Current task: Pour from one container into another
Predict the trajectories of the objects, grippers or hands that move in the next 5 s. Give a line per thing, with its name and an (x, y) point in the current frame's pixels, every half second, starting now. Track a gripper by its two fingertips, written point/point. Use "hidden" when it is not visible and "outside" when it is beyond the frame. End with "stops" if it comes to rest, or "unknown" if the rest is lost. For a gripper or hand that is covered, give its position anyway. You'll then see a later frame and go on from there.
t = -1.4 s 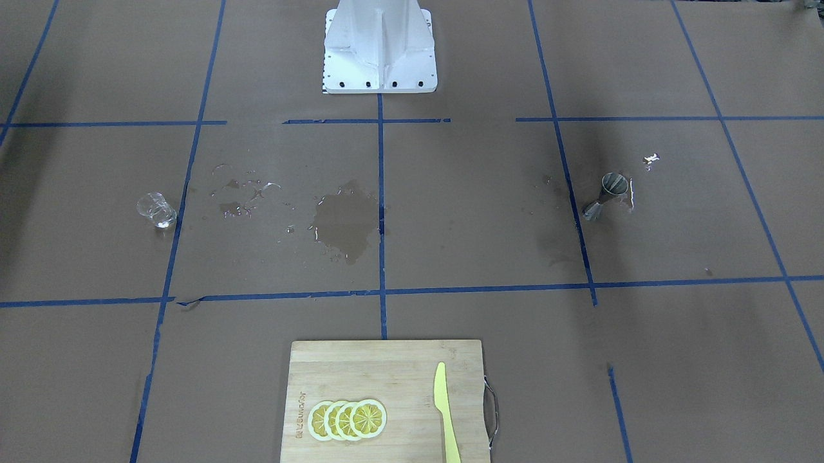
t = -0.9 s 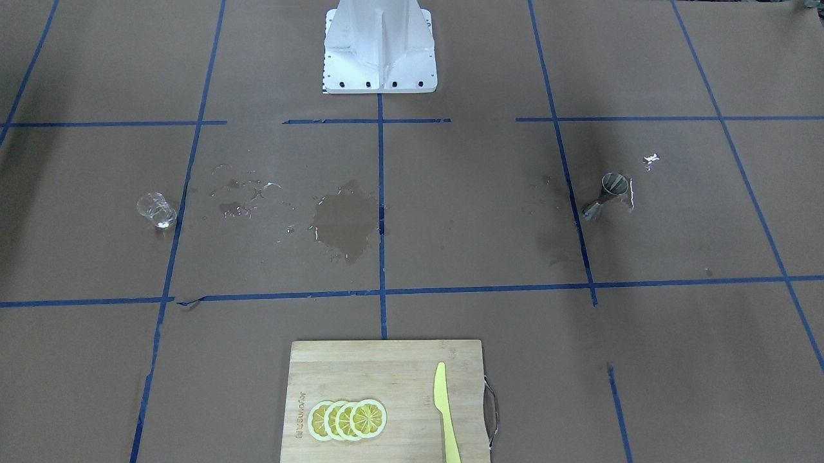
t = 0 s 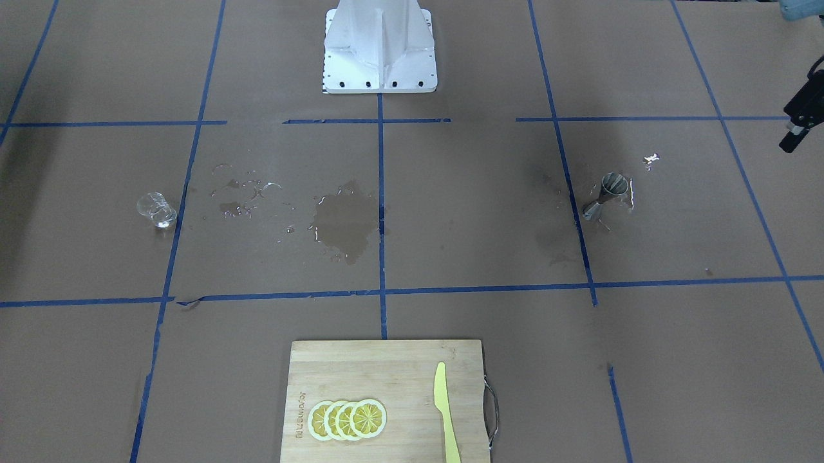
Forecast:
steel jigger: (608, 194) (608, 194) (608, 194) (608, 194) (608, 194) (608, 194) (608, 194) (608, 194) (608, 194) (608, 192) (595, 183)
robot's left gripper: outside/(787, 151) (777, 134)/(726, 126) (675, 135)/(633, 135) (622, 137)/(585, 143) (619, 169)/(581, 177) (625, 185)/(586, 194) (613, 196)/(577, 205) (615, 202)/(587, 209) (619, 205)/(594, 212) (609, 208)/(599, 210) (601, 198)/(591, 200)

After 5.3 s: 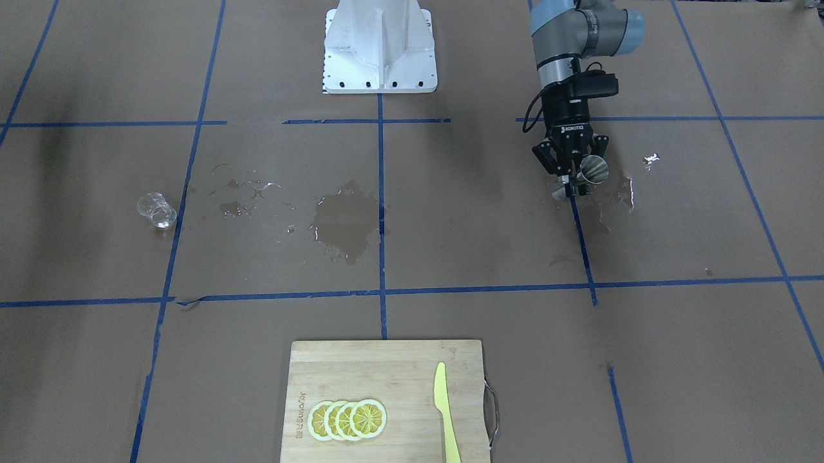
steel jigger: (585, 176) (568, 174) (551, 172) (545, 171) stops
robot's left gripper: (586, 196)/(575, 197) (555, 189)/(543, 189) (544, 192)/(532, 190) (540, 192)/(529, 190) stops
robot's right gripper: outside (40, 175)/outside (117, 178)/(68, 183) (169, 177)/(120, 180) (168, 192)/(120, 194) (173, 202)/(126, 204) (181, 208)/(134, 210) (187, 211)/(140, 212) (185, 213)/(140, 215) (176, 218)/(149, 219) (173, 218)/(146, 220)

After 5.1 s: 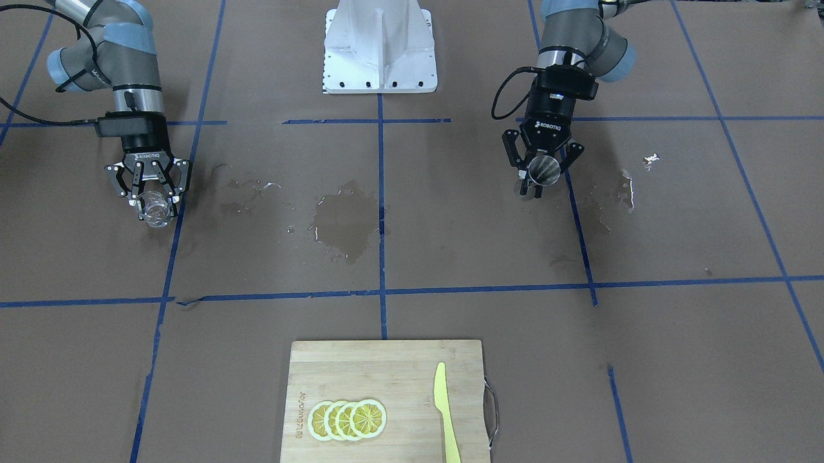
small clear glass cup: (156, 208) (192, 203) (228, 197) (261, 175) (291, 161) (312, 157) (321, 157) (329, 155) (333, 154) (337, 152) (340, 150)
steel jigger: (541, 174) (477, 162) (414, 151) (404, 159) (391, 161) (378, 160) (368, 161) stops
robot's left gripper: (535, 197)/(524, 195) (475, 185)/(464, 181) (414, 171)/(405, 165) (401, 179)/(392, 172) (391, 180)/(383, 173) (375, 179)/(367, 171) (365, 180)/(357, 172) stops
robot's right gripper: (174, 216)/(147, 219) (193, 211)/(163, 217) (246, 199)/(219, 208) (274, 171)/(248, 181) (302, 163)/(280, 173) (321, 157)/(300, 167) (327, 156)/(308, 166) (329, 159)/(311, 168) (332, 158)/(316, 165) (338, 154)/(326, 158) (334, 155)/(324, 158)

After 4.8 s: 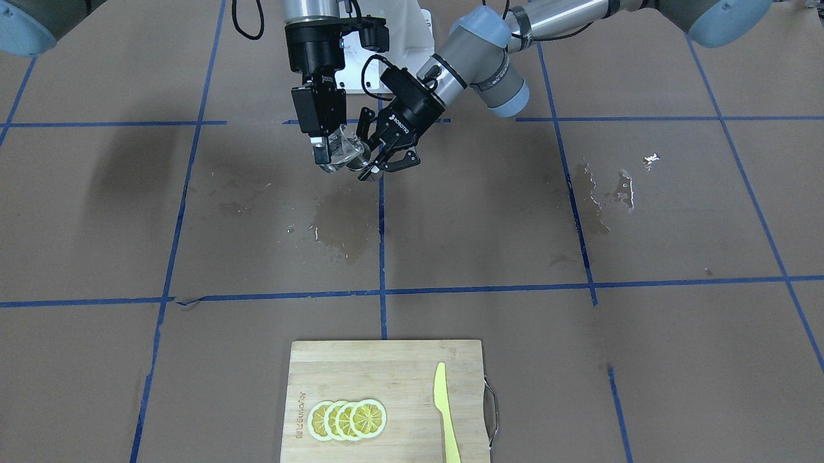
small clear glass cup: (340, 150) (339, 149) (339, 148) (338, 146) (338, 145) (337, 142) (337, 138) (338, 133) (340, 128) (332, 125) (282, 137)
robot's right gripper: (336, 155)/(325, 158) (333, 154)/(324, 156) (331, 153)/(324, 154) (329, 152)/(324, 152) (327, 152)/(322, 150) (327, 150)/(323, 146) (325, 146)/(325, 141) (329, 142)/(329, 136) (334, 134)/(328, 128) (331, 137)/(316, 134) (290, 145)/(262, 145)

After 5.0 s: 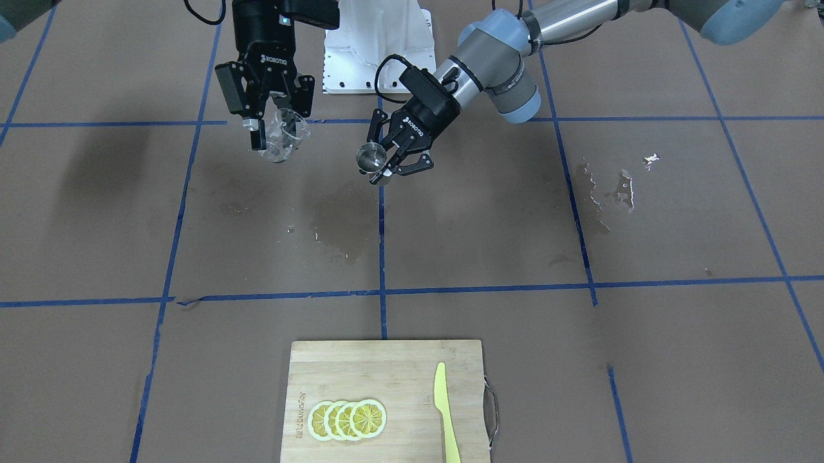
small clear glass cup: (283, 136) (234, 148) (185, 159) (139, 170) (116, 183) (108, 194) (103, 197) stops
steel jigger: (375, 162) (445, 176) (516, 189) (590, 200) (681, 195) (672, 185) (640, 183) (610, 182) stops
robot's left gripper: (370, 181)/(362, 173) (419, 200)/(409, 193) (510, 217)/(499, 212) (602, 225)/(590, 222) (679, 218)/(667, 217) (675, 205)/(664, 206) (649, 198)/(639, 198) (609, 201)/(599, 201) stops
robot's right gripper: (291, 145)/(264, 145) (254, 157)/(220, 160) (196, 171)/(163, 174) (158, 180)/(127, 182) (143, 192)/(114, 195) (136, 202)/(109, 206) (132, 206)/(105, 210) (126, 207)/(98, 211) stops

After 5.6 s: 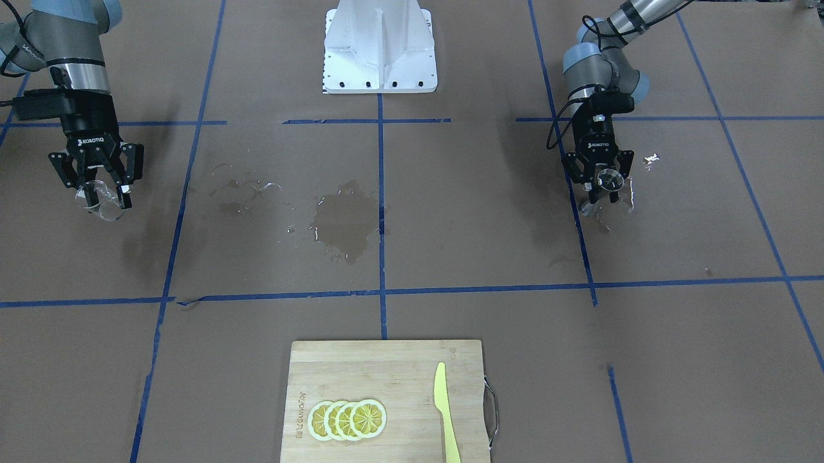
small clear glass cup: (99, 199) (99, 199) (100, 199) (101, 199) (102, 199) (119, 194) (136, 196) (153, 200) (162, 204) (165, 207) (167, 210)
robot's left gripper: (613, 202)/(595, 202) (620, 199)/(586, 200) (637, 187)/(592, 187) (620, 184)/(577, 180) (615, 177)/(573, 170) (627, 158)/(585, 148) (625, 135)/(583, 122) (624, 123)/(581, 109) stops
robot's right gripper: (126, 208)/(98, 212) (126, 208)/(98, 212) (126, 208)/(98, 212) (125, 209)/(97, 212) (130, 208)/(102, 211) (141, 203)/(114, 206) (158, 205)/(132, 208) (172, 209)/(147, 212) (183, 213)/(159, 215) (188, 210)/(150, 213) (190, 202)/(144, 207)

